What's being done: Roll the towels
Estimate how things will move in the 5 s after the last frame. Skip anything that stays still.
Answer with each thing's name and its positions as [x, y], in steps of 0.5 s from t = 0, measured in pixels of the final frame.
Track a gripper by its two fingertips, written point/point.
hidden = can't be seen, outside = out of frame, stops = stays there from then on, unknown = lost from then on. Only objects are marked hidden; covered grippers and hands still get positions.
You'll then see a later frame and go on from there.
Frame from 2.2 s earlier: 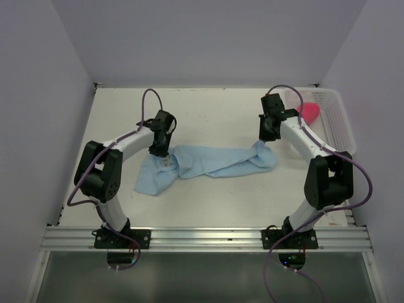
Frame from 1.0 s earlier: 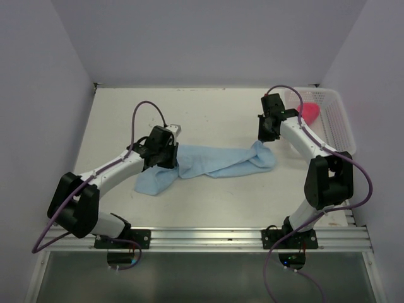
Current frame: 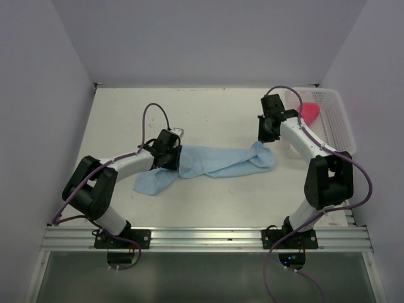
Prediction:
light blue towel: [202, 164] [201, 164] [201, 164] [201, 166] [200, 168] [200, 169] [200, 156] [199, 135] [199, 115] [197, 143] [197, 163]
robot's left gripper: [172, 165]/[178, 166] [171, 165]/[171, 165] [168, 162]/[168, 162] [167, 165]/[168, 165] [170, 170]/[172, 170] [169, 174]/[169, 174] [159, 144]/[159, 144] [117, 99]/[117, 99] [96, 95]/[96, 95] [83, 117]/[83, 117] [94, 128]/[94, 128]
robot's right gripper: [263, 141]/[263, 141] [263, 141]/[263, 141] [265, 141]/[265, 141] [270, 140]/[270, 140] [272, 140]/[272, 140] [273, 140]/[273, 140] [275, 135]/[275, 135] [285, 112]/[285, 112] [305, 87]/[305, 87] [318, 108]/[318, 108] [301, 120]/[301, 120]

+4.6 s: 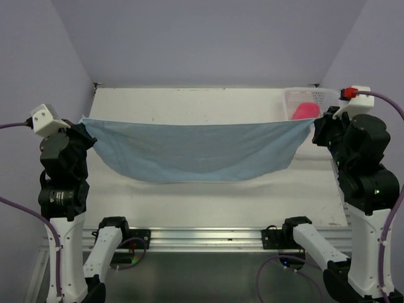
light blue towel: [197, 150] [197, 167] [201, 159] [201, 158] [201, 161] [201, 166] [201, 168] [200, 169] stops
robot's left gripper: [82, 123]/[82, 123] [103, 130]/[103, 130] [119, 131]/[119, 131] [121, 128]/[121, 128] [118, 137]/[118, 137] [117, 148]/[117, 148] [116, 150]/[116, 150] [114, 150]/[114, 150] [115, 152]/[115, 152] [115, 151]/[116, 151] [112, 152]/[117, 150]
robot's right gripper: [318, 119]/[318, 119] [291, 123]/[291, 123] [275, 123]/[275, 123] [277, 122]/[277, 122] [283, 130]/[283, 130] [284, 146]/[284, 146] [287, 152]/[287, 152] [288, 159]/[288, 159] [287, 162]/[287, 162] [285, 165]/[288, 166] [283, 165]/[288, 166]

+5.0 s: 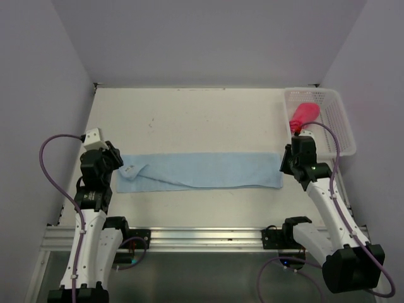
light blue towel: [199, 171] [199, 171] [199, 171] [199, 171] [198, 171] [201, 167] stops
robot's left gripper: [112, 152]/[117, 150] [119, 153]/[125, 152] [127, 152]/[133, 150] [127, 154]/[132, 152] [133, 158]/[136, 156] [135, 159]/[138, 157] [137, 155]/[140, 154] [149, 162]/[152, 161] [150, 169]/[152, 169] [157, 179]/[158, 179] [154, 175]/[158, 174]
robot's right gripper: [283, 165]/[288, 167] [276, 163]/[282, 165] [272, 166]/[284, 169] [272, 168]/[284, 172] [273, 167]/[274, 167] [273, 157]/[273, 157] [272, 143]/[272, 143] [269, 146]/[270, 146] [267, 147]/[268, 147] stops

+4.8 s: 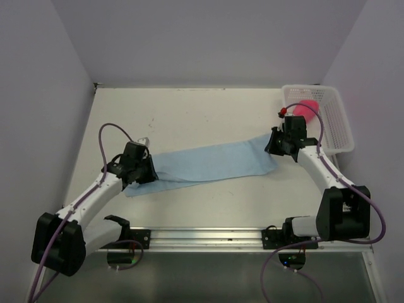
light blue towel: [202, 164] [201, 164] [201, 165] [200, 165] [200, 165] [199, 165] [199, 165] [199, 165] [202, 164] [214, 161] [226, 158]
robot's left gripper: [156, 178]/[157, 178] [150, 181]/[156, 178] [143, 182]/[150, 173] [141, 186]/[147, 175] [139, 180]/[143, 173] [138, 180]/[138, 179] [135, 186]/[136, 184] [137, 183]/[141, 178] [141, 159]/[147, 156] [143, 132]/[151, 130] [147, 135]/[157, 135]
robot's right gripper: [266, 149]/[267, 149] [264, 150]/[265, 150] [263, 151]/[263, 151] [263, 153]/[263, 153] [262, 153]/[263, 153] [262, 153]/[263, 153] [262, 153]/[263, 153] [263, 155]/[263, 155] [268, 148]/[269, 148] [293, 124]/[294, 125] [279, 120]/[280, 120]

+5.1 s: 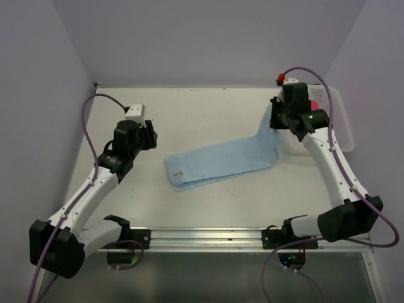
light blue towel: [228, 158] [215, 162] [209, 165] [207, 167] [200, 167] [197, 167] [193, 169] stops
robot's left gripper: [147, 135]/[156, 135] [142, 133]/[153, 133] [142, 133]/[153, 133] [141, 133]/[153, 132] [141, 133]/[152, 132] [141, 133]/[152, 132] [141, 132]/[152, 132] [139, 132]/[150, 132] [164, 139]/[164, 139] [171, 175]/[171, 175] [162, 178]/[162, 178]
robot's right gripper: [271, 122]/[271, 122] [213, 143]/[214, 142] [189, 154]/[190, 154] [180, 161]/[181, 161] [174, 161]/[174, 161] [171, 157]/[172, 157] [164, 164]/[167, 164] [163, 168]/[167, 167] [211, 152]/[212, 152] [226, 155]/[227, 155] [224, 159]/[228, 159]

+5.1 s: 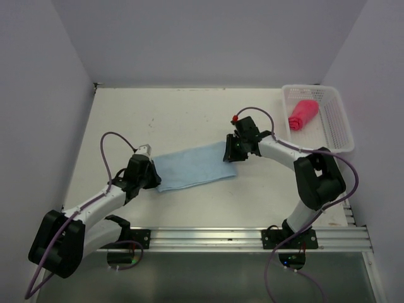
robot's left gripper: [160, 179]/[160, 179] [157, 177]/[157, 177] [164, 143]/[166, 143] [200, 131]/[204, 130] [230, 144]/[235, 144] [227, 149]/[232, 150] [224, 150]/[229, 151] [224, 151]/[227, 152] [227, 151]/[227, 151] [234, 146]/[234, 146] [234, 146]/[234, 146]
robot's right gripper: [224, 160]/[229, 160] [229, 166]/[237, 167] [227, 170]/[234, 172] [231, 173]/[232, 173] [231, 176]/[231, 176] [230, 176]/[230, 176] [230, 176]/[230, 176] [230, 176]/[230, 177] [232, 177]/[233, 177] [235, 176]/[236, 176] [238, 175]/[238, 175]

